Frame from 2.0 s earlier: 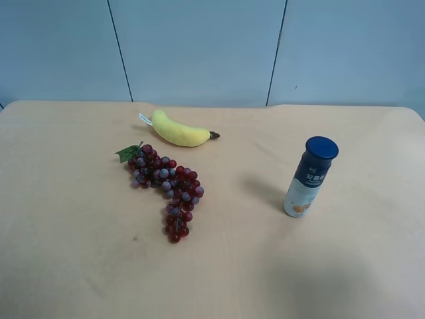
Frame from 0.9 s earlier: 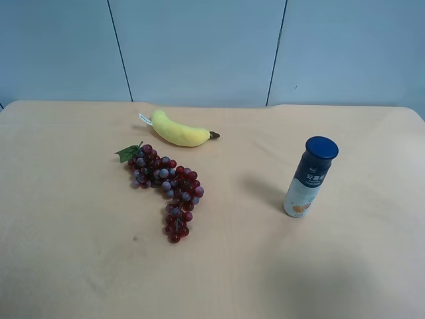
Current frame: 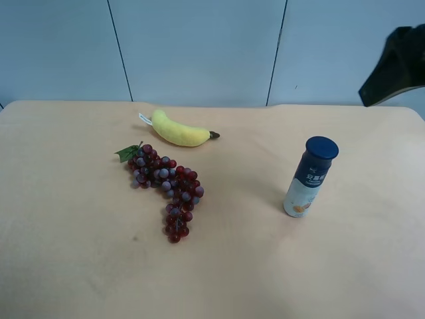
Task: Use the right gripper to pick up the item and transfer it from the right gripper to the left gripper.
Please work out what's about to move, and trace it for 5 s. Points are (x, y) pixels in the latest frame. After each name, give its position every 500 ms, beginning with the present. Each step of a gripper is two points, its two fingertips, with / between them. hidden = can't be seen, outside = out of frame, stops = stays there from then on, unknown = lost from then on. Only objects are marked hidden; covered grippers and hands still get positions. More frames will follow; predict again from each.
blue and white yogurt bottle: (311, 177) (311, 177) (311, 177) (311, 177) (311, 177) (311, 177) (311, 177) (311, 177) (311, 172) (316, 151) (274, 145)
right gripper: (364, 104)/(424, 90) (304, 120)/(361, 107) (294, 145)/(347, 133) (290, 162)/(341, 149) (285, 174)/(330, 151) (282, 171)/(323, 145) (283, 187)/(324, 159) (290, 184)/(320, 163) (296, 173)/(320, 157) (302, 146)/(325, 133) (259, 139)/(288, 126)

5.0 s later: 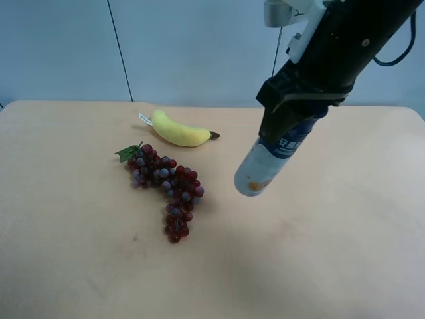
blue and white yogurt bottle: (280, 145) (207, 143) (173, 142) (151, 143) (143, 140) (143, 140) (142, 144) (140, 149) (137, 152) (129, 148) (128, 149)
left gripper: outside outside outside outside (57, 241)/(40, 160) (122, 203)/(97, 134) (140, 196)/(116, 127) (145, 196)/(124, 125) (143, 202)/(122, 126) (141, 203)/(120, 128) (138, 188)/(122, 140)
right gripper: (265, 140)/(294, 126) (194, 131)/(225, 121) (158, 129)/(190, 120) (136, 128)/(169, 120) (129, 122)/(161, 117) (129, 123)/(161, 118) (127, 127)/(159, 121) (124, 133)/(155, 125) (120, 138)/(149, 128) (111, 136)/(141, 125) (111, 136)/(141, 126)

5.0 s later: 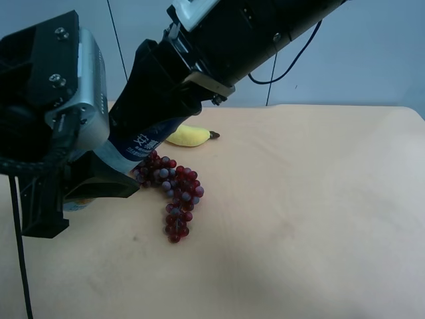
right gripper: (111, 136)/(141, 126) (109, 136)/(154, 127) (126, 151)/(162, 124) (144, 166)/(170, 121) (230, 155)/(234, 77) outside outside outside outside outside outside

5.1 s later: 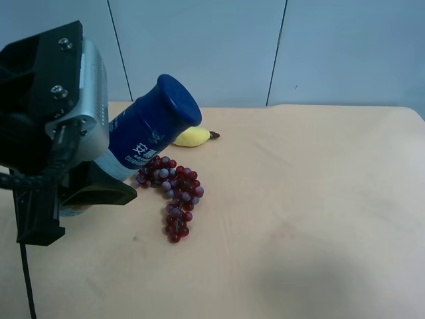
blue and white yogurt bottle: (129, 146) (120, 140) (59, 145) (29, 136) (51, 140) (54, 147) (56, 156) (59, 156) (65, 169) (70, 180) (70, 180)
left gripper: (135, 195)/(120, 144) (128, 188)/(106, 142) (78, 180)/(50, 145) (45, 173)/(15, 144) (70, 167)/(44, 147) (73, 169)/(49, 154) (74, 176)/(51, 161) (77, 176)/(53, 162) (83, 174)/(48, 166) (89, 174)/(42, 171) (80, 158)/(29, 156)

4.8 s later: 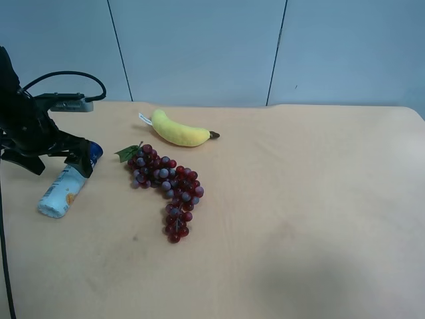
left gripper: (88, 175)/(41, 173) (71, 141)/(17, 138) outside outside outside outside outside outside outside outside outside

